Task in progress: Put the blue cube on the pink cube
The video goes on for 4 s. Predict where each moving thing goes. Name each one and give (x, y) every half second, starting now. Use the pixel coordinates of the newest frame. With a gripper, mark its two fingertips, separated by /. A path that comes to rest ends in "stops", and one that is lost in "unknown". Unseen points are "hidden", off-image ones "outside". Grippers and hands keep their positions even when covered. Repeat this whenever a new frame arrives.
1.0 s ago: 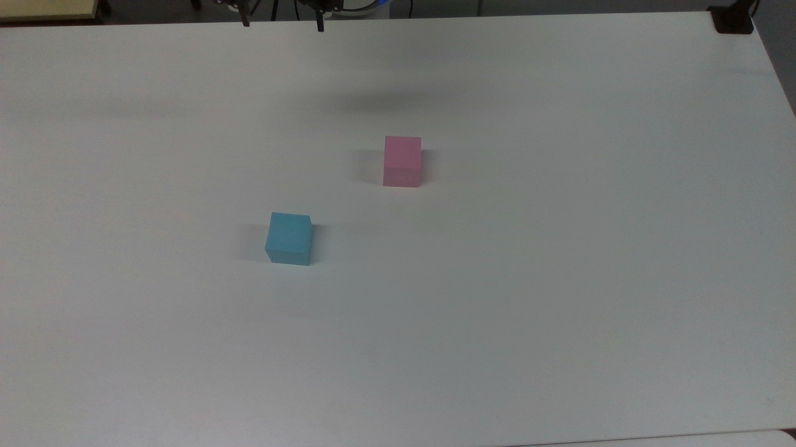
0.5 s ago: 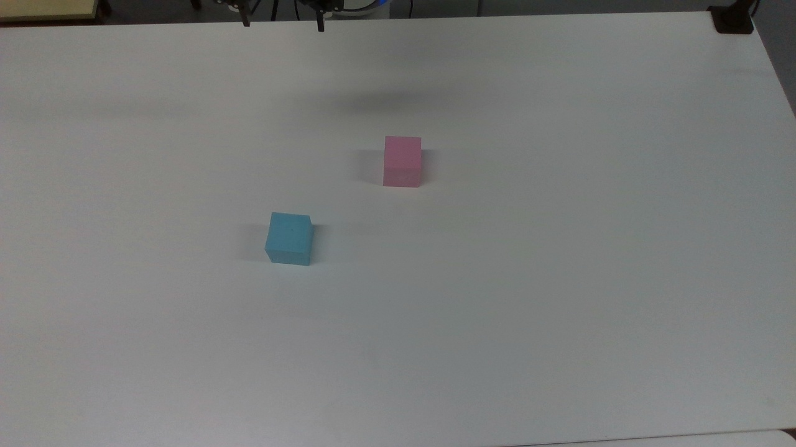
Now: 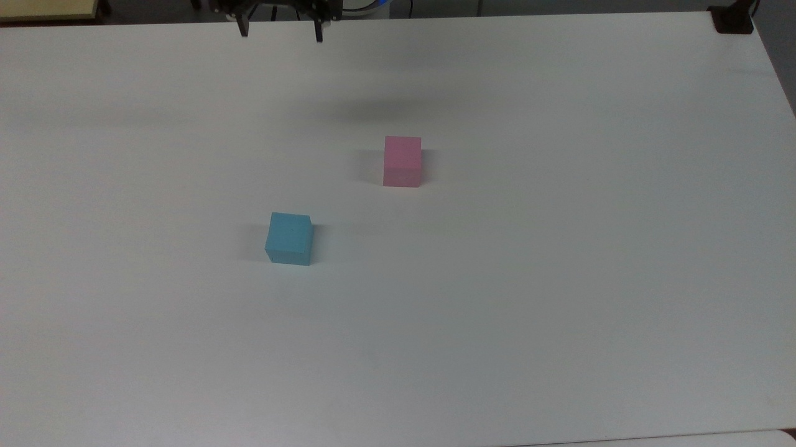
blue cube: (289, 238) (289, 238) (289, 238) (289, 235) (299, 202) (380, 134) (395, 139) stops
gripper: (249, 33)/(318, 39) (239, 169)/(301, 177) (258, 219)/(315, 225) (272, 237)/(305, 242) (270, 194)/(303, 198) (370, 132)/(402, 132) (381, 141)/(412, 143) (386, 131)/(440, 144) (329, 82)/(389, 99)

